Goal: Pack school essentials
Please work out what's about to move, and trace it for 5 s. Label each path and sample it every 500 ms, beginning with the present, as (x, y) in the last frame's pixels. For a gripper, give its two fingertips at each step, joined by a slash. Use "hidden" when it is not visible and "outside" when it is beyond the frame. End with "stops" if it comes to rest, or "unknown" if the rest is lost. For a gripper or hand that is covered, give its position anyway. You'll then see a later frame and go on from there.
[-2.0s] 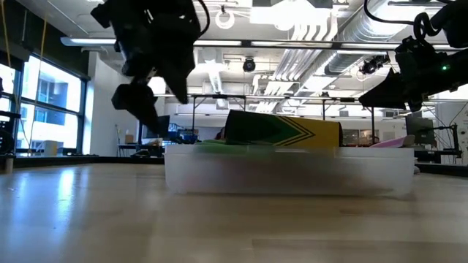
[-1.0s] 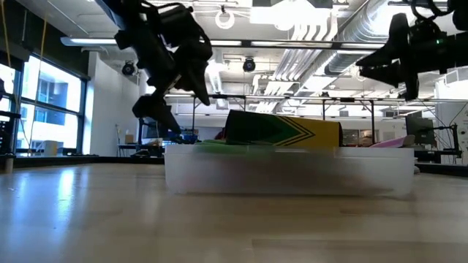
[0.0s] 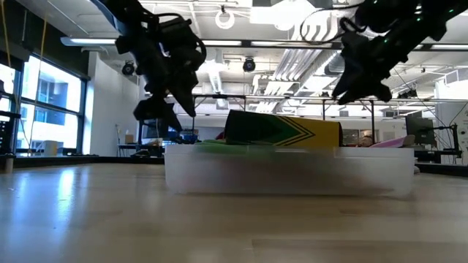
translucent pencil box with teal lid: (290, 170) (290, 170) (290, 170) (290, 170) (290, 170) (290, 170) (290, 170) (292, 169) (299, 167) (306, 165) (306, 157)
yellow and green crayon box: (283, 135) (283, 135) (283, 135) (283, 135) (283, 135) (283, 135) (283, 135) (288, 137) (299, 140) (311, 143) (313, 144)
robot's left gripper: (182, 129)/(194, 116) (179, 129)/(196, 116) (172, 145)/(191, 134) (143, 142)/(159, 125) (116, 145)/(120, 121) (124, 182)/(104, 154) (169, 179)/(174, 160) (179, 190)/(193, 171) (186, 189)/(203, 169) (188, 189)/(206, 168) (194, 187)/(216, 165)
robot's right gripper: (333, 95)/(337, 102) (314, 113)/(322, 123) (309, 135)/(317, 142) (300, 152)/(309, 160) (298, 150)/(306, 159) (296, 149)/(305, 158) (293, 147)/(302, 156) (296, 152)/(306, 161) (299, 150)/(308, 161) (301, 130)/(308, 140) (300, 107)/(306, 119)

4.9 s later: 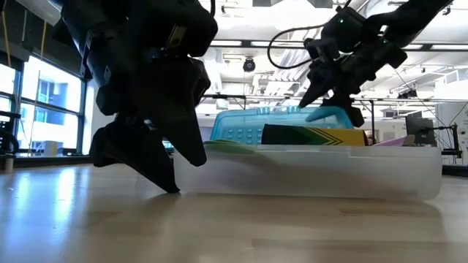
translucent pencil box with teal lid: (306, 159) (303, 151) (304, 140) (307, 148) (310, 155) (311, 156) (310, 156) (305, 157) (292, 157) (286, 157) (286, 156)
green stationery item: (229, 148) (232, 148) (241, 148) (243, 149) (246, 149) (246, 149) (246, 149) (244, 150) hidden hidden hidden
robot's left gripper: (193, 187)/(215, 166) (196, 186)/(220, 165) (206, 182)/(231, 162) (209, 180)/(234, 160) (182, 179)/(205, 154) (208, 107)/(224, 75) (247, 97)/(255, 80) (248, 123)/(249, 122) (243, 131)/(243, 131) (237, 139)/(237, 139) (244, 121)/(244, 121)
robot's right gripper: (300, 108)/(306, 120) (300, 91)/(305, 104) (306, 72)/(311, 88) (312, 68)/(318, 85) (323, 61)/(328, 80) (338, 70)/(345, 89) (349, 97)/(358, 113) (357, 124)/(362, 130) (336, 137)/(336, 137) (330, 140)/(331, 140) (327, 125)/(327, 125)

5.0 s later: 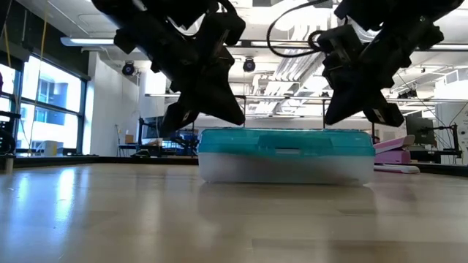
robot's left gripper: (244, 121)/(244, 121) (248, 84)/(248, 84) (217, 2)/(217, 2) (189, 33)/(189, 33) (162, 43)/(162, 43) (158, 59)/(158, 59) (159, 61)/(159, 61) (151, 46)/(151, 46) (141, 42)/(141, 42) (137, 37)/(137, 37) (137, 43)/(137, 43)
robot's right gripper: (327, 125)/(327, 125) (318, 80)/(318, 80) (316, 13)/(316, 13) outside outside (351, 36)/(351, 36) (359, 58)/(359, 58) (362, 73)/(362, 73) (366, 69)/(366, 69) (366, 82)/(366, 82) (366, 87)/(366, 87)

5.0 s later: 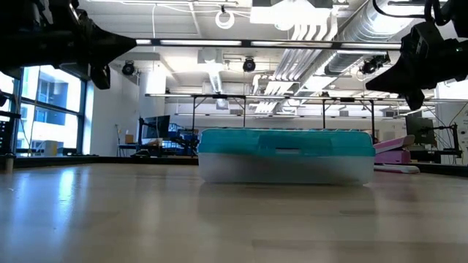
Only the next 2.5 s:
robot's left gripper: (137, 43)/(137, 43) (138, 63)/(138, 63) (133, 51)/(133, 51) (113, 11)/(113, 11) stops

